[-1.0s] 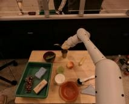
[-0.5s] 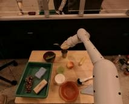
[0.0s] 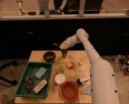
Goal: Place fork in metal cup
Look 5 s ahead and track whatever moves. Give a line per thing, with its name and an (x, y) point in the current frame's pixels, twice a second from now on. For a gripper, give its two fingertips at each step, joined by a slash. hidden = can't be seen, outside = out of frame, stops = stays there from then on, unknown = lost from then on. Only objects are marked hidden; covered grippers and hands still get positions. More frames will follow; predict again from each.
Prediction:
metal fork: (59, 47) (59, 47) (59, 47) (60, 48) (60, 48) (60, 48) (61, 49) (62, 49) (62, 49) stops
robot's right gripper: (61, 48)/(60, 47) (60, 49)/(60, 47) (60, 49)/(60, 48) (61, 49)/(61, 48) (62, 50)/(62, 49) (62, 50)/(62, 49) (62, 50)/(62, 49) (63, 50)/(63, 49) (63, 50)/(64, 49) (63, 50)/(64, 49) (63, 52)/(64, 48)

